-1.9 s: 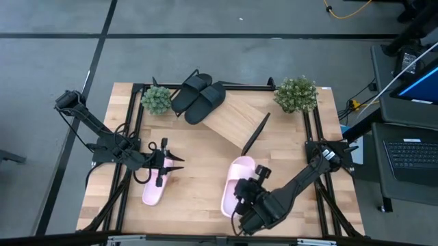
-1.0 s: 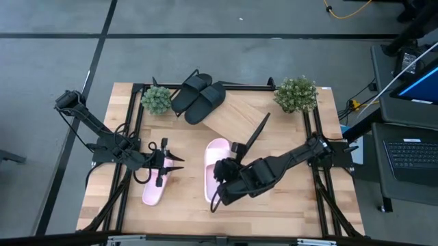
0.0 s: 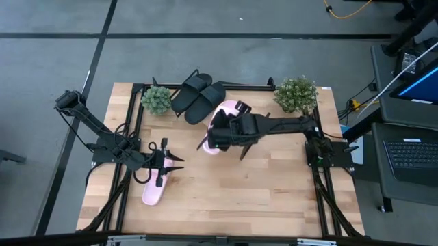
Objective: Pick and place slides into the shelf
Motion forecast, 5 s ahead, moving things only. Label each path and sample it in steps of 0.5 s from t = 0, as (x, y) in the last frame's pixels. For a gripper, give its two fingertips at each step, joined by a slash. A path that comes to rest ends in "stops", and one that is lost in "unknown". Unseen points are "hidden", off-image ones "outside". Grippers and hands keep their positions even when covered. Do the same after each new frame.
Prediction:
pink slide sandal: (222, 127) (223, 118) stops
robot's right gripper: (226, 120)/(226, 120) (229, 111)/(229, 111) (230, 107)/(230, 107) (228, 108)/(228, 108) (227, 109)/(227, 109) (225, 109)/(225, 109) (224, 109)/(226, 107) (225, 108)/(227, 105) (223, 106)/(223, 106) (228, 116)/(228, 116) (219, 158)/(219, 158)

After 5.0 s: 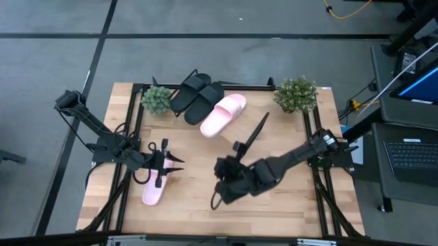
robot's left gripper: (185, 163)/(184, 169) (184, 169)/(182, 175) (177, 167)/(175, 172) (166, 162)/(165, 168) (153, 177)/(154, 183) (153, 174)/(153, 180) (154, 172)/(154, 177) (155, 168)/(155, 173) (156, 169)/(156, 171) (156, 168)/(156, 168) (162, 166)/(162, 166)
robot's right gripper: (219, 158)/(219, 158) (220, 172)/(220, 172) (223, 182)/(223, 182) (224, 178)/(224, 178) (224, 178)/(224, 177) stops

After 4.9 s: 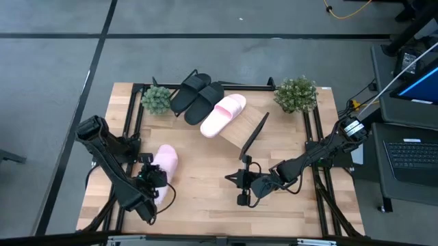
pink slide sandal: (162, 175) (174, 171) (194, 156) (221, 142) (232, 128) (237, 126) (242, 125) stops
robot's left gripper: (158, 165)/(158, 166) (172, 161)/(172, 161) (190, 146)/(190, 146) (219, 133)/(219, 133) (232, 118)/(232, 118) (237, 117)/(237, 117) (244, 117)/(244, 117) stops
robot's right gripper: (226, 178)/(226, 178) (235, 173)/(235, 173) (248, 172)/(248, 172) (263, 173)/(263, 173) (264, 173)/(264, 172) (263, 173)/(263, 173) (260, 176)/(260, 176) stops

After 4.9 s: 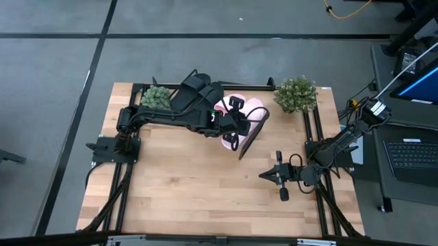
robot's left gripper: (243, 115)/(243, 115) (244, 116)/(244, 118) (244, 115)/(243, 119) (244, 116)/(243, 120) (239, 124)/(238, 126) (210, 129)/(210, 129) (198, 150)/(198, 150) (184, 135)/(184, 135) (174, 138)/(174, 138) (172, 143)/(172, 143) (174, 144)/(174, 144)

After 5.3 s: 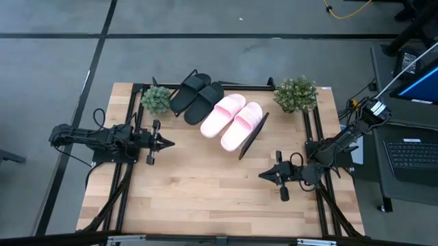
robot's right gripper: (259, 177)/(259, 176) (264, 163)/(264, 163) (267, 138)/(267, 138) (265, 137)/(266, 137) (266, 137)/(266, 137) (276, 141)/(276, 141) (281, 145)/(281, 145) (276, 148)/(276, 147) stops

